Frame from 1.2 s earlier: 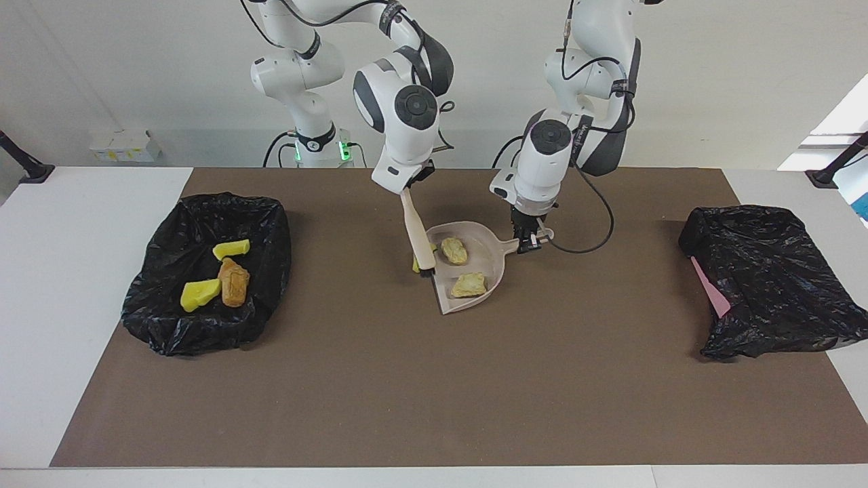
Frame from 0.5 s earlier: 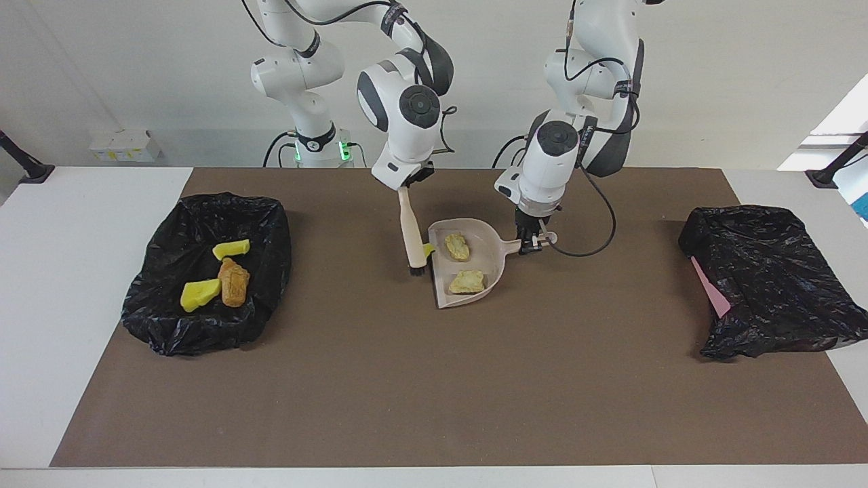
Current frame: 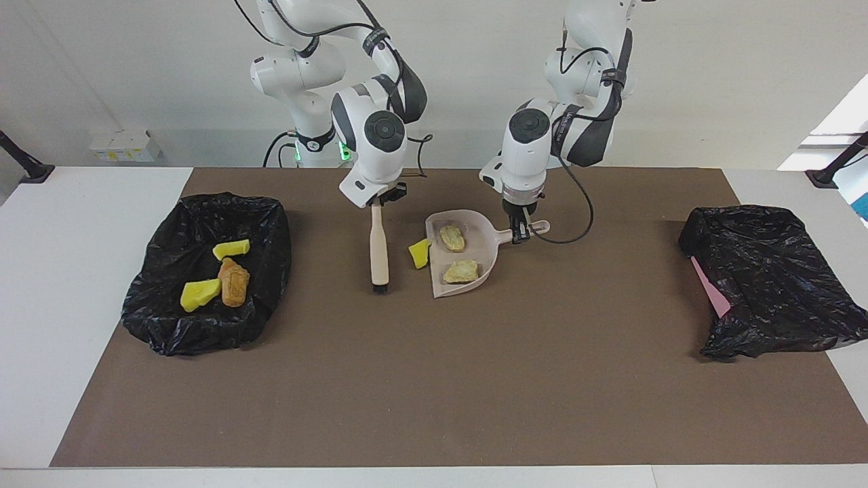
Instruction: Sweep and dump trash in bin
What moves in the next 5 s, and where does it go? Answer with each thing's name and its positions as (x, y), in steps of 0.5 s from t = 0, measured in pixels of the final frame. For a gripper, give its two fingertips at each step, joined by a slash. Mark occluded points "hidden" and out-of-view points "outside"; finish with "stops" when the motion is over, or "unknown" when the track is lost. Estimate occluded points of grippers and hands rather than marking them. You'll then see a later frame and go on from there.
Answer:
beige hand brush: (378, 248) (412, 237) (430, 230) (436, 210) (441, 188) (448, 179) stops
pale pink dustpan: (465, 249) (460, 246) (463, 251) (490, 263) (525, 275) (591, 278) (664, 280) (740, 268) (811, 259) (814, 264) (827, 254)
yellow sponge piece: (419, 252) (433, 248) (452, 251) (482, 262) (517, 274) (581, 277) (653, 279) (728, 267) (793, 258) (767, 271) (754, 281)
small tan oval scrap: (452, 237) (450, 232) (460, 236) (488, 246) (521, 256) (584, 258) (655, 259) (725, 248) (790, 240) (760, 253) (747, 260)
large pale yellow chunk: (461, 271) (458, 266) (459, 272) (488, 285) (524, 298) (591, 302) (668, 306) (747, 293) (815, 282) (793, 294) (780, 297)
robot's left gripper: (513, 233)/(516, 243) (506, 224)/(509, 234) (507, 233)/(510, 242) (533, 247)/(536, 257) (579, 256)/(583, 267) (651, 259)/(657, 271) (729, 262)/(736, 274) (809, 246)/(819, 258) outside outside outside
robot's right gripper: (372, 203)/(381, 203) (400, 195)/(409, 194) (420, 188)/(429, 187) (424, 180)/(434, 179) (432, 153)/(440, 152) (438, 148)/(447, 148) (440, 148)/(449, 148) (439, 152)/(447, 152) (440, 153)/(448, 153) (438, 159)/(465, 159) (415, 171)/(448, 174)

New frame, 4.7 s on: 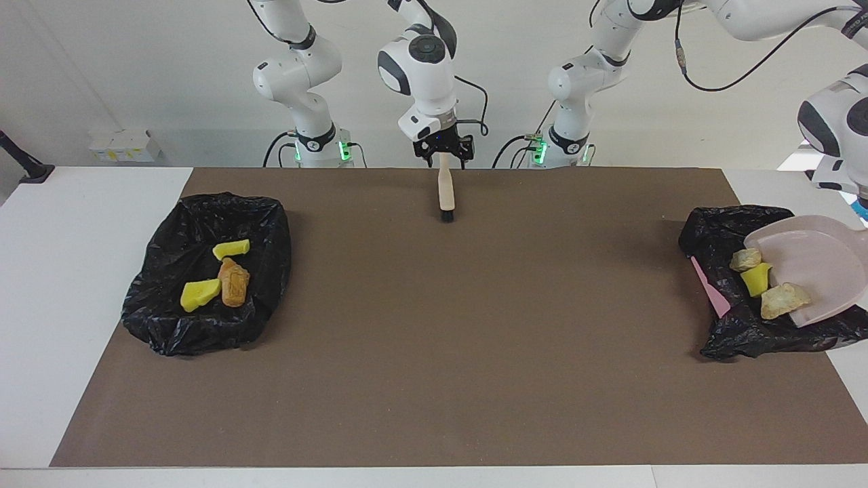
pale pink dustpan: (815, 267) (838, 243) (815, 253) (750, 275) (671, 288) (584, 295) (506, 300) (461, 302) (454, 300) stops
robot's left gripper: outside outside outside (810, 224)/(825, 233) (703, 230)/(718, 238) (587, 230)/(601, 234) (488, 246)/(501, 248) (457, 249)/(469, 250) (441, 253)/(462, 253) (502, 262)/(542, 261) (594, 239)/(638, 242)
robot's right gripper: (433, 166)/(462, 167) (391, 171)/(427, 174) (309, 159)/(351, 161) (260, 144)/(304, 152) (242, 150)/(287, 160) (237, 151)/(282, 161) stops

